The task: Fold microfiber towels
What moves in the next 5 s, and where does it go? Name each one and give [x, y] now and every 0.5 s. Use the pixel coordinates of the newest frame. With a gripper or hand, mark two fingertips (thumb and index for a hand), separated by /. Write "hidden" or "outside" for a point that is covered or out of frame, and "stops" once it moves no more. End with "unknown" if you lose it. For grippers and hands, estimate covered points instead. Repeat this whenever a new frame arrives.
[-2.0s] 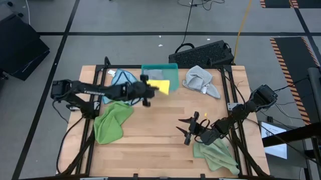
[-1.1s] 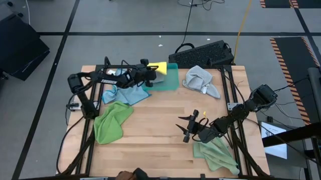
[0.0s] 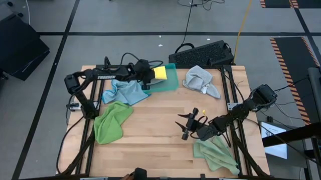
human hand: [133, 177]/[130, 174] outside [141, 177]/[138, 172] [136, 177]/[134, 172] [131, 178]/[130, 173] outside outside outside outside outside outside
robot's left gripper: [152, 73]/[152, 78] [157, 71]/[158, 76] [156, 73]/[157, 77] [151, 73]/[152, 77] [149, 70]/[150, 74] [149, 79]/[150, 84] [150, 107]/[150, 112] [152, 119]/[152, 125] [159, 137]/[158, 143] [160, 140]/[160, 147] [161, 138]/[161, 144]
robot's right gripper: [175, 121]/[178, 115] [175, 122]/[178, 116] [176, 122]/[179, 116] [177, 122]/[179, 116] [177, 123]/[179, 117] [176, 126]/[178, 120] [176, 130]/[178, 124] [182, 138]/[184, 132] [198, 154]/[199, 148] [205, 152]/[207, 146] [200, 124]/[203, 119]

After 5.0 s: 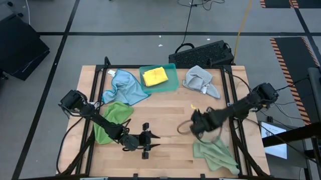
robot's left gripper: [161, 138]/[161, 144] [164, 132]/[164, 138] [166, 128]/[165, 133] [166, 123]/[165, 129] [166, 123]/[165, 128] [166, 122]/[165, 128] [166, 122]/[165, 128] [166, 122]/[165, 128] [166, 121]/[165, 126] stops
robot's right gripper: [200, 124]/[203, 119] [199, 119]/[202, 114] [197, 147]/[199, 141] [206, 152]/[207, 147] [204, 140]/[206, 136] [207, 149]/[208, 144] [208, 146]/[209, 143] [201, 142]/[201, 141] [195, 135]/[196, 132] [203, 152]/[204, 147] [208, 169]/[207, 162]

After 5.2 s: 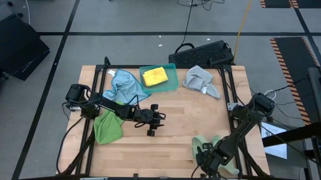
pale green towel: [215, 154] [215, 154] [214, 153] [209, 148] [197, 134] [196, 133] [196, 133] [191, 131] [177, 127] [168, 130] [171, 121]
robot's left gripper: [165, 120]/[164, 125] [165, 120]/[164, 125] [168, 119]/[167, 124] [168, 119]/[167, 124] [168, 120]/[168, 125] [173, 120]/[173, 129] [178, 123]/[178, 129] [170, 119]/[170, 120] [156, 124]/[156, 124] [140, 136]/[140, 136] [141, 100]/[141, 101]
robot's right gripper: [207, 169]/[206, 163] [208, 165]/[207, 162] [197, 155]/[197, 155] [189, 127]/[189, 127] [191, 109]/[191, 109] [190, 110]/[190, 110] [190, 110]/[190, 110] [190, 109]/[191, 109] [189, 115]/[189, 114] [193, 126]/[193, 125] [196, 104]/[196, 104]

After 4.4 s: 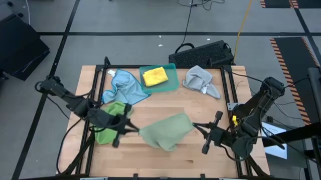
pale green towel: [167, 132] [170, 123] [173, 115] [172, 118] [170, 122] [181, 114] [181, 118] [182, 120] [182, 120] [181, 115] [181, 113]
robot's left gripper: [141, 132]/[141, 132] [139, 100]/[139, 100] [149, 104]/[149, 104] [150, 118]/[150, 118] [147, 96]/[147, 96] [156, 96]/[156, 96] [161, 102]/[161, 102] [158, 115]/[158, 115] [160, 115]/[160, 116] [163, 98]/[163, 98] [161, 101]/[161, 101]
robot's right gripper: [193, 123]/[193, 123] [198, 107]/[198, 107] [193, 98]/[193, 98] [195, 104]/[195, 104] [198, 103]/[199, 102] [199, 99]/[199, 99] [200, 102]/[200, 102] [199, 103]/[199, 103] [201, 100]/[201, 100] [204, 88]/[204, 88] [201, 85]/[201, 85]

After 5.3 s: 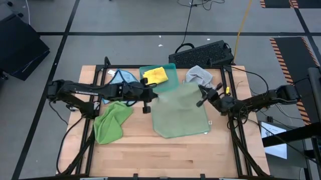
pale green towel: [180, 111] [181, 118] [181, 119] [181, 120] [181, 122] [181, 120] [181, 118] [181, 118] [181, 121] stops
robot's left gripper: [159, 96]/[159, 97] [159, 110]/[159, 110] [159, 114]/[159, 114] [158, 115]/[158, 115] [159, 117]/[159, 117] [159, 110]/[159, 110] [161, 92]/[161, 92] [159, 106]/[159, 107] [159, 116]/[159, 116] stops
robot's right gripper: [198, 85]/[198, 85] [195, 94]/[195, 94] [193, 103]/[193, 103] [193, 106]/[193, 106] [193, 110]/[193, 110] [194, 97]/[194, 96] [199, 87]/[199, 87] [198, 103]/[198, 103] [201, 106]/[201, 106] [202, 106]/[202, 106] [202, 110]/[202, 110]

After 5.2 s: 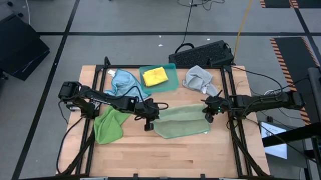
robot's left gripper: [159, 118]/[159, 118] [160, 121]/[160, 122] [153, 128]/[153, 129] [151, 131]/[151, 131] [150, 130]/[150, 131] [151, 131]/[152, 132] [158, 132]/[158, 133] [161, 122]/[161, 123] [155, 127]/[155, 128] [151, 111]/[151, 112] [157, 121]/[157, 122]
robot's right gripper: [202, 111]/[202, 111] [202, 112]/[203, 111] [200, 116]/[201, 112] [194, 120]/[195, 116] [181, 130]/[182, 125] [171, 133]/[171, 131] [172, 129]/[172, 129] [172, 127]/[172, 127] [172, 131]/[172, 130] [175, 126]/[175, 126] [175, 126]/[175, 126]

